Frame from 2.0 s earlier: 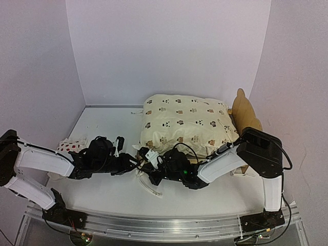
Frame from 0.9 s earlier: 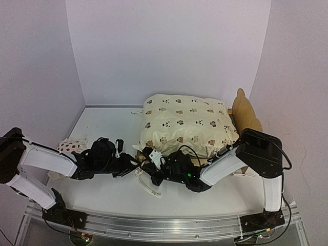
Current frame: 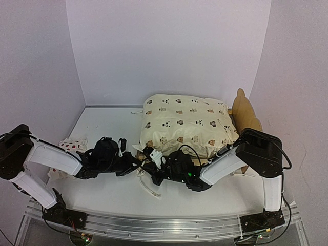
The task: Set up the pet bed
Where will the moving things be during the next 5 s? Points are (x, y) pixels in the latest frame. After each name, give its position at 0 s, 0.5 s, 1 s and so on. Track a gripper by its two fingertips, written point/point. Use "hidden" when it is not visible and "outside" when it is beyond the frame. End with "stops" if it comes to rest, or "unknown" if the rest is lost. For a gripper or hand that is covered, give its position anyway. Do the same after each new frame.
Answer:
robot's left gripper: (140, 164)/(141, 163) (140, 162)/(140, 162) (136, 158)/(136, 158) (133, 154)/(133, 154) (133, 154)/(133, 154) (131, 152)/(131, 152) (132, 138)/(132, 138) (121, 121)/(122, 121) (108, 120)/(114, 117) (121, 141)/(131, 137) (116, 159)/(121, 152)
robot's right gripper: (143, 167)/(143, 167) (142, 167)/(143, 166) (144, 174)/(149, 167) (145, 181)/(152, 173) (133, 186)/(140, 178) (143, 185)/(143, 185) (159, 188)/(159, 188) (162, 188)/(162, 188) (156, 183)/(156, 183) (159, 184)/(159, 184) (161, 184)/(161, 184)

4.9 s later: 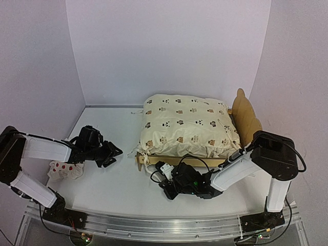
robot's left gripper: (115, 159)/(121, 151) (121, 163)/(123, 154) (127, 160)/(127, 152) (131, 156)/(131, 150) (132, 152)/(132, 152) (122, 131)/(122, 131) (109, 116)/(109, 116) (101, 118)/(107, 113) (112, 128)/(126, 125) (129, 145)/(142, 146) (134, 151)/(140, 151)
robot's right gripper: (161, 184)/(161, 184) (161, 184)/(161, 184) (160, 184)/(160, 184) (160, 184)/(160, 184) (160, 184)/(160, 184) (163, 185)/(163, 185) (164, 181)/(164, 181) (168, 189)/(174, 182) (191, 137)/(209, 126) (242, 120)/(261, 116) (246, 130)/(252, 129)

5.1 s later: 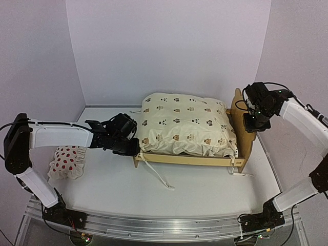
cream bear-print cushion: (184, 126) (162, 127) (151, 128) (150, 128) (150, 128) (150, 128) (150, 128) (150, 128) (149, 127) stops
wooden pet bed frame: (195, 134) (174, 135) (163, 135) stops
robot's left gripper: (133, 150)/(139, 151) (113, 156)/(119, 156) (97, 161)/(112, 160) (109, 123)/(130, 122) (135, 129)/(154, 133) (130, 136)/(149, 141) (129, 138)/(147, 143) (138, 136)/(155, 141) (183, 136)/(196, 147) (195, 140)/(206, 150) (197, 144)/(200, 147)
robot's right gripper: (246, 130)/(252, 129) (225, 128)/(228, 128) (203, 126)/(214, 123) (216, 120)/(230, 117) (185, 128)/(196, 124) (176, 122)/(185, 119) (184, 120)/(185, 119) (191, 119)/(191, 119) (225, 122)/(225, 122) (234, 131)/(234, 131) (234, 133)/(234, 133)

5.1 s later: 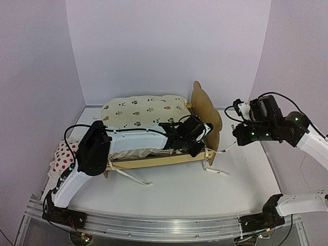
cream bear-print cushion: (147, 126) (147, 126) (144, 123) (141, 122) (137, 119) (135, 120) (135, 120) (135, 120) (135, 120) (137, 121) (138, 121)
wooden pet bed frame: (162, 135) (162, 135) (162, 135) (160, 134) (156, 130) stops
robot's left gripper: (197, 145)/(198, 146) (195, 143)/(195, 143) (190, 116)/(190, 116) (176, 109)/(176, 109) (169, 107)/(169, 107) (160, 106)/(161, 106) (153, 103)/(153, 103) (153, 104)/(153, 104) (154, 104)/(154, 104) (158, 109)/(158, 109) (166, 114)/(166, 114)
robot's right gripper: (234, 133)/(234, 133) (231, 135)/(231, 135) (216, 128)/(217, 128) (200, 129)/(201, 128) (191, 125)/(193, 125) (186, 126)/(187, 126) (197, 114)/(197, 114) (181, 134)/(181, 134) (184, 142)/(184, 141) (183, 145)/(190, 144) (186, 141)/(192, 139)

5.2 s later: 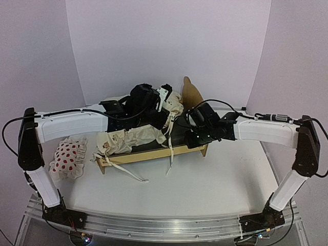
robot's left gripper: (164, 113)/(164, 113) (148, 101)/(148, 101) (146, 102)/(146, 102) (149, 104)/(149, 104) (148, 104)/(148, 104) (147, 104)/(147, 104) (148, 104)/(148, 104) (153, 109)/(154, 109) (162, 114)/(162, 114) (167, 116)/(167, 116) (167, 116)/(167, 116)
robot's right gripper: (185, 142)/(189, 141) (169, 139)/(173, 138) (163, 142)/(167, 141) (165, 141)/(173, 137) (157, 139)/(164, 135) (155, 136)/(157, 135) (168, 136)/(168, 136) (175, 139)/(175, 139) (178, 142)/(185, 140) (188, 150)/(196, 146) (187, 166)/(195, 161)

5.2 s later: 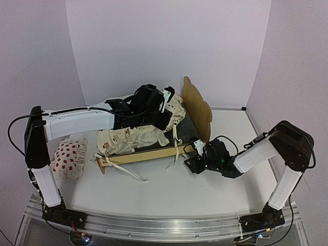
robot's left gripper: (167, 116)/(167, 116) (167, 116)/(167, 116) (167, 116)/(167, 116) (167, 116)/(167, 116) (171, 116)/(171, 116) (180, 125)/(181, 125) (179, 130)/(188, 136) (166, 153)/(171, 156) (152, 157)/(155, 159) (142, 154)/(145, 156) (154, 159)/(160, 163)
robot's right gripper: (185, 161)/(194, 157) (183, 161)/(192, 156) (182, 157)/(188, 154) (183, 156)/(183, 156) (190, 165)/(190, 165) (198, 171)/(198, 171) (208, 184)/(208, 184) (218, 187)/(218, 187) (221, 189)/(221, 189) (220, 195)/(220, 195) (214, 199)/(214, 199)

